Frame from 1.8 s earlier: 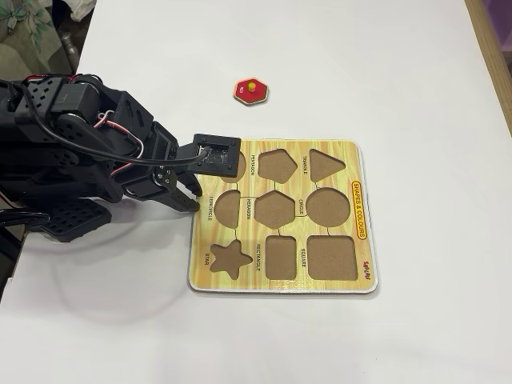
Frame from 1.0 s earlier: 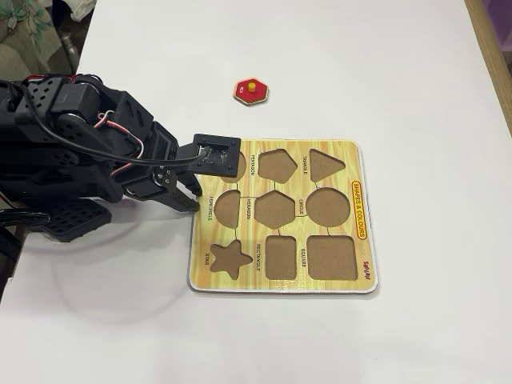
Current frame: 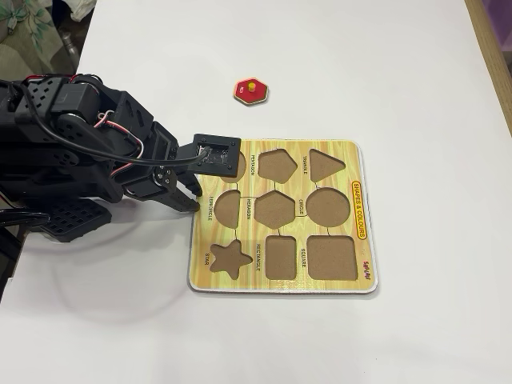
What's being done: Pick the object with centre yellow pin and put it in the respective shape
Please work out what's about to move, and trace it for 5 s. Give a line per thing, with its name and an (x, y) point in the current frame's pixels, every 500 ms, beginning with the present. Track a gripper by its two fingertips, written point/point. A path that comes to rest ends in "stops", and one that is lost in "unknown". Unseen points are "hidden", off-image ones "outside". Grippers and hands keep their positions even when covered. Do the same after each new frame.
gripper: (194, 201)/(192, 211) (194, 201)/(192, 211) (192, 193)/(190, 203) (216, 158)/(216, 168) (235, 106)/(239, 114) (246, 62)/(252, 68) (258, 55)/(265, 61) (252, 67)/(259, 73) (247, 79)/(254, 84) (249, 87)/(255, 93) (250, 88)/(256, 94)

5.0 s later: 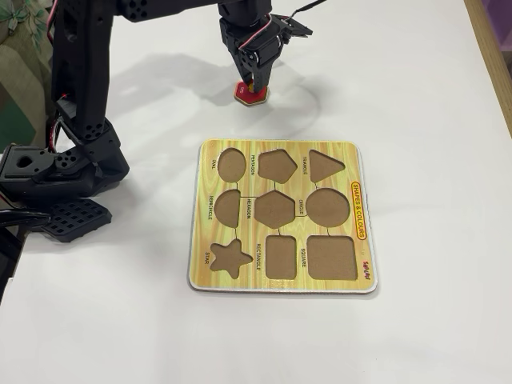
red hexagon piece with yellow pin: (251, 91) (251, 91) (251, 91) (254, 88) (266, 79) (270, 108) (261, 141) (244, 177) (247, 202) (252, 220) (263, 197)
gripper: (250, 88)/(256, 94) (250, 88)/(257, 93) (250, 88)/(255, 92) (252, 87)/(256, 90) (266, 72)/(270, 75) (277, 96)/(281, 99) (253, 141)/(257, 145) (242, 171)/(246, 176) (237, 199)/(242, 203) (248, 214)/(252, 218) (263, 186)/(268, 190)

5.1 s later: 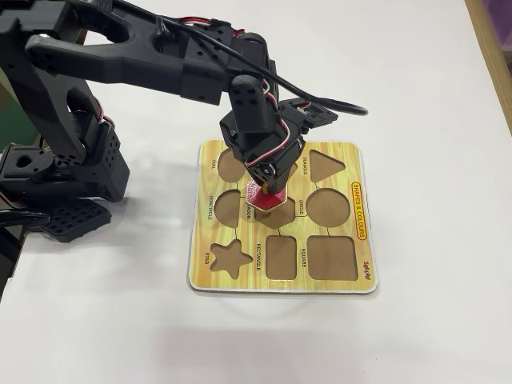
red hexagon piece with yellow pin: (266, 192) (274, 198) (277, 202) (278, 204) (276, 206) stops
gripper: (263, 186)/(268, 189) (272, 190)/(277, 194) (275, 193)/(279, 197) (274, 196)/(279, 200) (271, 200)/(276, 203) (274, 201)/(278, 205) (273, 205)/(284, 214) (284, 197)/(305, 222) (281, 168)/(298, 195) (250, 155)/(260, 182) (235, 158)/(231, 191)

